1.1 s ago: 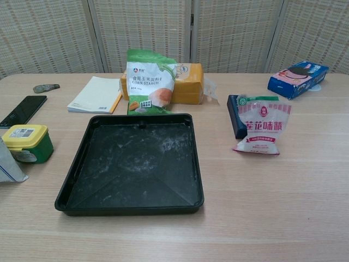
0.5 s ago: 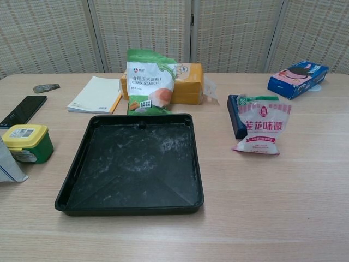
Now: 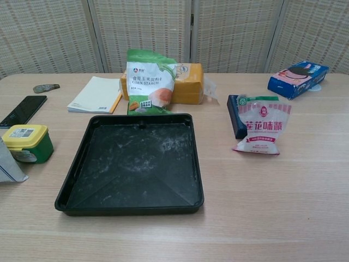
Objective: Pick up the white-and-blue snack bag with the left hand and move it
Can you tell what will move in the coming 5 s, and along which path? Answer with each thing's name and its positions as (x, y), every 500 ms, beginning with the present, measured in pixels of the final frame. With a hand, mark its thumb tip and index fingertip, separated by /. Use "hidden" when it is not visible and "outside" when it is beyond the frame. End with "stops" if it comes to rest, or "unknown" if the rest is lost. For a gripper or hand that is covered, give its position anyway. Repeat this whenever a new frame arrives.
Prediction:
white-and-blue sugar bag: (7, 164) (7, 164) (7, 164) (7, 164) (7, 164) (7, 164) (6, 165) (6, 171) (8, 135) (10, 124) (19, 132)

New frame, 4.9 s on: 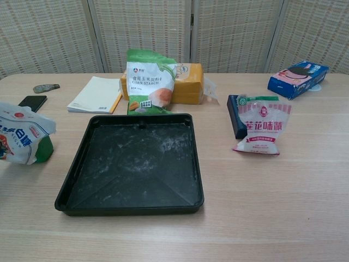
white-and-blue sugar bag: (17, 132) (25, 134) (29, 142) (28, 141) (32, 147) (34, 149) (38, 148) (38, 148) (47, 138) (34, 123) (15, 145)
left robot hand: (3, 152)/(2, 131) (18, 154)/(17, 133) (21, 158)/(23, 135) (16, 157)/(21, 134) (20, 160)/(23, 138) (21, 162)/(25, 139) (25, 159)/(28, 138) (25, 159)/(28, 138) (43, 159)/(43, 134) (40, 148)/(34, 126) outside

